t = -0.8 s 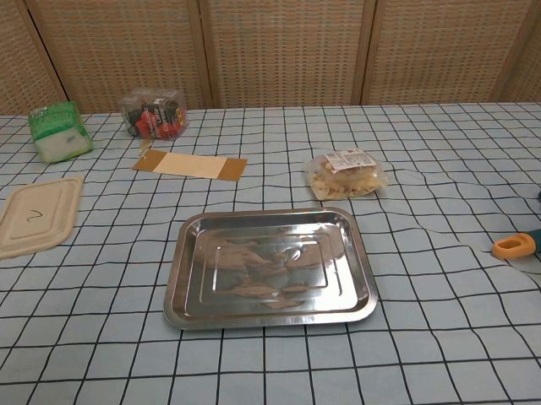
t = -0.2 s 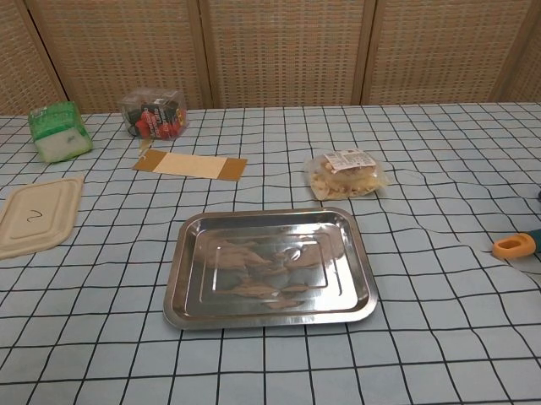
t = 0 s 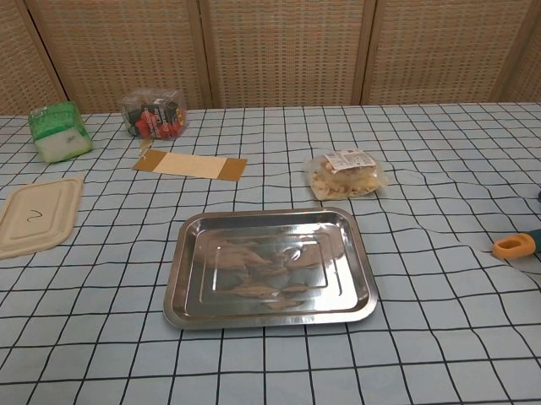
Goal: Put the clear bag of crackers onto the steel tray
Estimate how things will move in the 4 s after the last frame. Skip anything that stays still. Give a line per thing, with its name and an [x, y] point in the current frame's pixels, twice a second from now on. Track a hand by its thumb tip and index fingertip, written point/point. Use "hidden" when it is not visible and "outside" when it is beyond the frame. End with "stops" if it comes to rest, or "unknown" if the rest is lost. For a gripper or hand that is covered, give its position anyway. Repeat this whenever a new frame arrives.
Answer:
clear bag of crackers: [347, 175] [347, 175] [347, 175] [348, 177] [335, 176] [298, 192] [272, 239] [270, 255] [270, 255]
five-fingered robot hand: outside [452, 191]/[406, 97] [368, 180]/[331, 113] [359, 191]/[335, 142] [338, 194]/[322, 155] [303, 209]/[283, 166] [290, 248]/[246, 181] [362, 222]/[300, 129] outside

